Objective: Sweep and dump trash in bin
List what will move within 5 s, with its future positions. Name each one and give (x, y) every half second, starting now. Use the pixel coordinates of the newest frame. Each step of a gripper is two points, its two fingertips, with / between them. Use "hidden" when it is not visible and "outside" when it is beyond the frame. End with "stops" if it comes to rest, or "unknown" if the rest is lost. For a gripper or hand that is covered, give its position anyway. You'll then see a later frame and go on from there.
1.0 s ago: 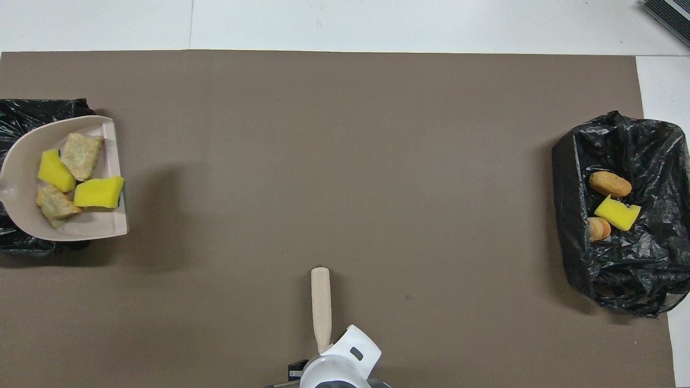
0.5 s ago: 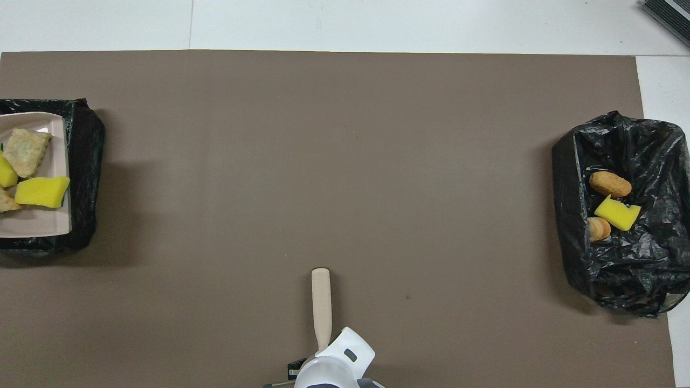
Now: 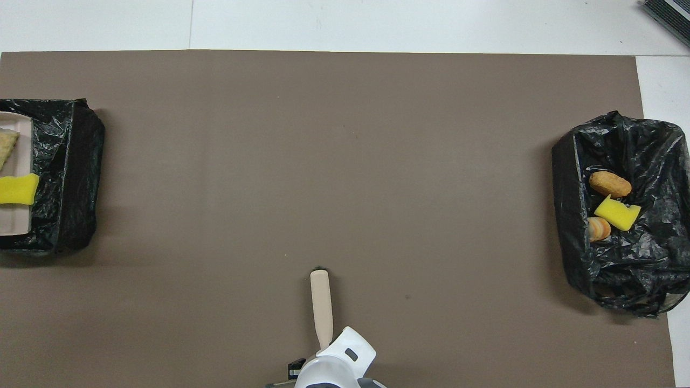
beige dustpan: (4, 175) hidden hidden (5, 159) (115, 165) (247, 176) (297, 171) (336, 160) stops
yellow sponge piece: (15, 190) (22, 195) (28, 198) (28, 196) hidden hidden (28, 196) (28, 196) (28, 196) (28, 196) hidden
bread piece: (3, 147) (29, 138) (47, 132) (46, 134) (46, 134) (46, 134) (46, 134) (46, 134) (46, 134) (46, 134) hidden
robot's left gripper: outside outside outside outside (92, 202)/(87, 186) (233, 224)/(223, 213) (312, 213)/(298, 209) (338, 215)/(324, 213) (338, 206)/(306, 204) (267, 185)/(221, 187) (154, 194)/(106, 188)
robot's right gripper: (355, 340)/(316, 342) (417, 269)/(373, 276) (497, 220)/(451, 231) (578, 193)/(530, 196) (650, 190)/(598, 192) (668, 192)/(611, 191) (663, 181)/(606, 180) stops

